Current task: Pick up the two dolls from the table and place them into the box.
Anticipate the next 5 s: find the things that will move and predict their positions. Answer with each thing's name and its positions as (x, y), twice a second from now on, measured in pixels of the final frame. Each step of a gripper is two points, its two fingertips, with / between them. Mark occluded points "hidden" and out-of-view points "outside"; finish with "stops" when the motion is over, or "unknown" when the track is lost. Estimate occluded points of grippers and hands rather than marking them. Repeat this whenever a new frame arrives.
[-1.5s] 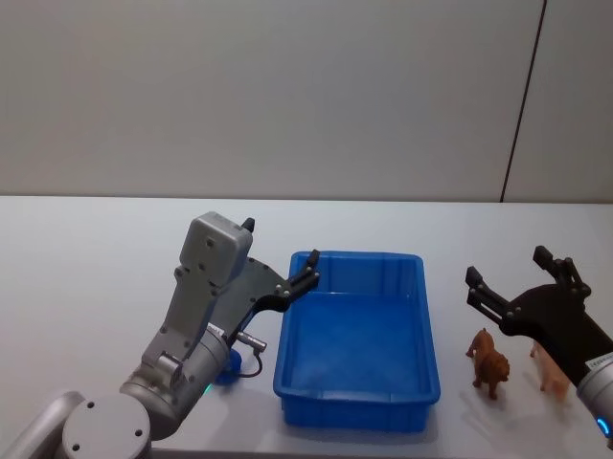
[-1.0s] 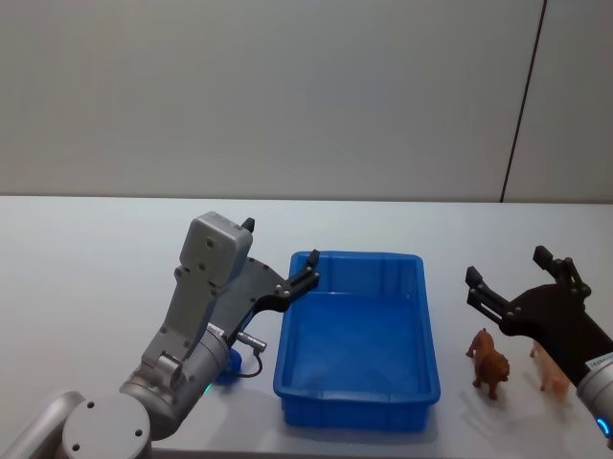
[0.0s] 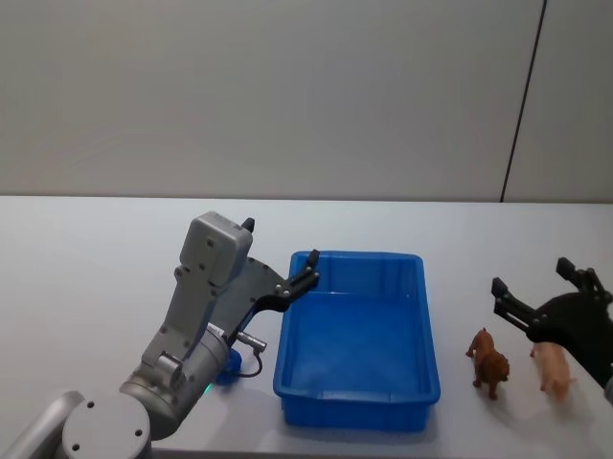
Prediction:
pink toy pig: (552, 363) (552, 363) (552, 363) (552, 363) (552, 363) (547, 333) (543, 302) (510, 257) (433, 272) (355, 338) (347, 336)
robot's right gripper: (496, 289)/(556, 269) (522, 319)/(580, 299) (533, 351)/(588, 331) (527, 378)/(582, 357) (529, 387)/(565, 373) (538, 381)/(557, 375) (535, 336)/(555, 329) (491, 280)/(510, 272) (414, 284)/(431, 273) (364, 308)/(398, 285) (374, 301)/(424, 270)

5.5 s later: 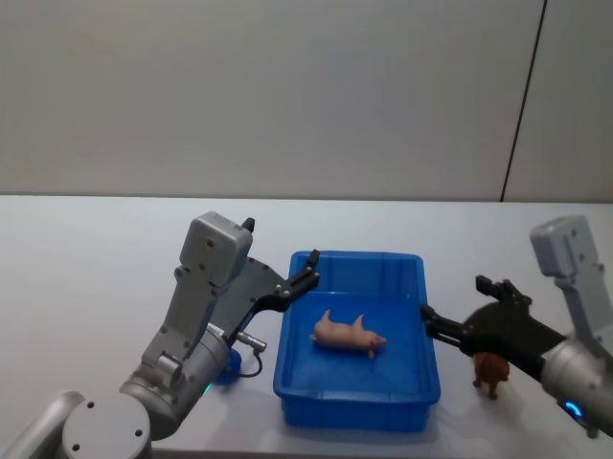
brown toy lion: (488, 362) (488, 362) (488, 362) (489, 361) (487, 348) (485, 309) (453, 254) (404, 287) (343, 333) (319, 351) (319, 351)
robot's right gripper: (424, 315)/(476, 287) (462, 352)/(513, 324) (473, 378)/(523, 350) (481, 383)/(513, 367) (487, 371)/(505, 362) (487, 332)/(504, 323) (454, 282)/(472, 272) (404, 302)/(424, 288) (375, 309)/(417, 278) (405, 296)/(456, 262) (437, 290)/(488, 258)

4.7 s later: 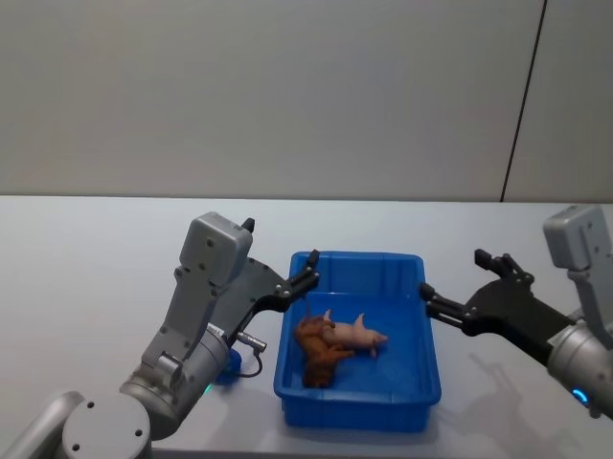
small blue toy: (223, 364) (223, 364) (223, 364) (223, 364) (223, 364) (223, 364) (223, 364) (218, 360) (217, 338) (257, 283) (323, 260)
robot's left gripper: (248, 222)/(309, 251) (239, 226)/(300, 256) (207, 263)/(267, 291) (183, 301)/(242, 326) (182, 326)/(236, 352) (186, 336)/(236, 363) (190, 342)/(235, 367) (200, 347)/(228, 363) (202, 323)/(225, 337) (245, 267)/(264, 281) (306, 242)/(333, 264)
robot's right gripper: (423, 292)/(474, 260) (442, 289)/(493, 258) (448, 288)/(500, 257) stops

